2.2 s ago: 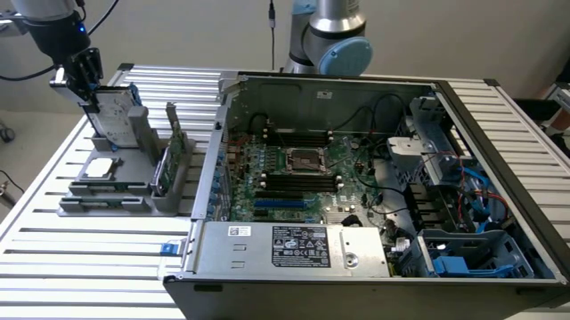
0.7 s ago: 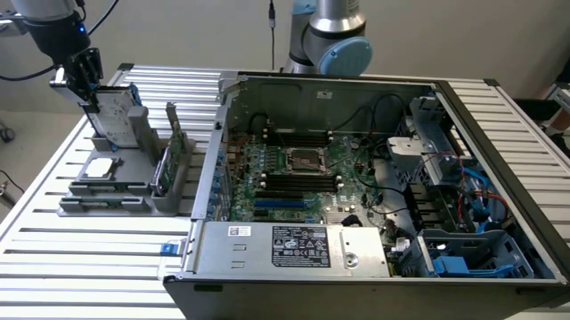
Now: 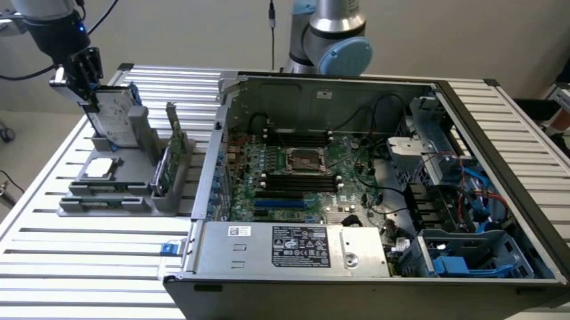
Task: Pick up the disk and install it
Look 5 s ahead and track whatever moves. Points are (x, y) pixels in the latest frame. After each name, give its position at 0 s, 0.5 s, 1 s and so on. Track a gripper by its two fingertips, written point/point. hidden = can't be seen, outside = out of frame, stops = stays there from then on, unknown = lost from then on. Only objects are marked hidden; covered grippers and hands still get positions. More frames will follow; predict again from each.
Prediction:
hard disk in blue caddy: (118, 116) (116, 114) (115, 112) (114, 110) (114, 109) (113, 107) (112, 105) (111, 102) (109, 97) (108, 91) (106, 85)
black two-finger gripper: (92, 111)/(95, 105) (90, 108)/(94, 102) (89, 106)/(92, 100) (88, 105)/(92, 99) (88, 104)/(92, 97) (88, 101)/(91, 95) (87, 98)/(90, 92) (86, 96)/(89, 89) (84, 90)/(87, 84) (81, 84)/(85, 78) (79, 78)/(83, 71)

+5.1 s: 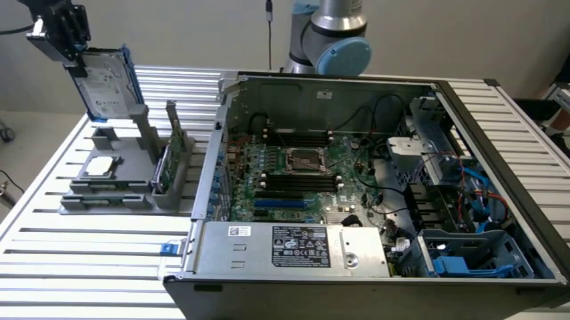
hard disk in blue caddy: (106, 84) (105, 74) (103, 65) (103, 55) (105, 46) (112, 39) (120, 33) (132, 28) (144, 24) (155, 20) (168, 18)
black two-finger gripper: (78, 76)/(83, 70) (76, 66)/(81, 60) (73, 55)/(78, 49) (72, 44)/(77, 39) (73, 33)/(78, 28) (80, 23)/(84, 18) (89, 16)/(94, 11) (102, 12)/(105, 7) (114, 7)/(117, 4) (126, 2)/(130, 1) outside

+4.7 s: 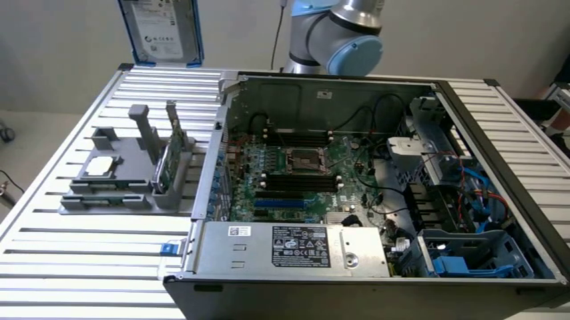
hard disk in blue caddy: (159, 19) (173, 18) (187, 18) (201, 17) (215, 19) (228, 22) (240, 25) (251, 30) (263, 35) (276, 39) (293, 43)
black two-finger gripper: (131, 0)/(134, 0) outside outside outside outside outside (215, 8)/(216, 3) (224, 12)/(225, 6) (235, 17)/(236, 11) (248, 22)/(248, 15) (266, 26)/(266, 19)

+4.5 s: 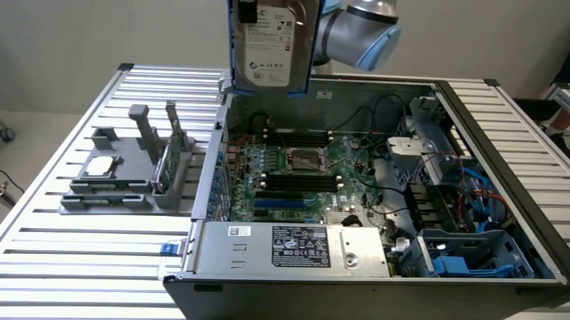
hard disk in blue caddy: (276, 39) (293, 43) (311, 47) (328, 51) (345, 55) (360, 61) (373, 67) (386, 74) (399, 80) (414, 87) (430, 95)
black two-finger gripper: (248, 22)/(248, 15) (266, 26)/(266, 19) (284, 31)/(284, 23) (302, 35)/(302, 27) (320, 39)/(320, 31) (336, 45)/(335, 37) (349, 53)/(348, 44) (362, 60)/(360, 51) (376, 67)/(373, 58) (391, 75)/(388, 65) (408, 84)/(404, 74)

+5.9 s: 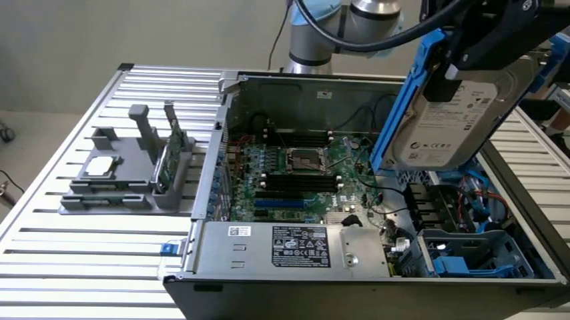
hard disk in blue caddy: (459, 109) (477, 118) (494, 127) (509, 135) (520, 144) (529, 153) (537, 164) (538, 174) (537, 182) (534, 189) (532, 192)
black two-finger gripper: (437, 100)/(433, 89) (456, 108)/(451, 97) (475, 117)/(469, 106) (494, 126)/(487, 115) (508, 135)/(500, 123) (519, 145)/(511, 132) (527, 156)/(519, 143) (529, 166)/(521, 153) (529, 174)/(521, 161) (527, 180)/(519, 168) (525, 184)/(517, 172)

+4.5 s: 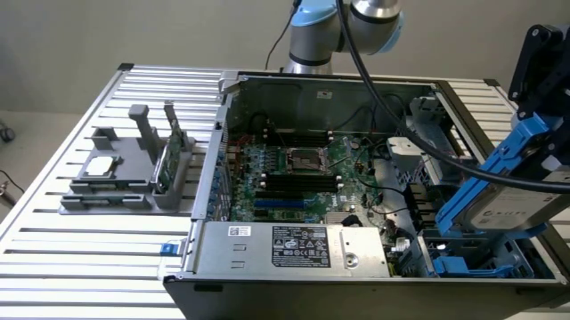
hard disk in blue caddy: (534, 189) (532, 192) (530, 195) (527, 198) (526, 200) (525, 201) (521, 204) (517, 208) (513, 210) (510, 212) (507, 215)
black two-finger gripper: (527, 180)/(519, 168) (525, 184)/(517, 172) (522, 188)/(514, 175) (520, 191)/(512, 179) (518, 193)/(510, 181) (516, 194)/(508, 182) (513, 197)/(505, 185) (509, 201)/(502, 188) (505, 204)/(498, 191) (502, 206)/(495, 193) (499, 208)/(492, 195)

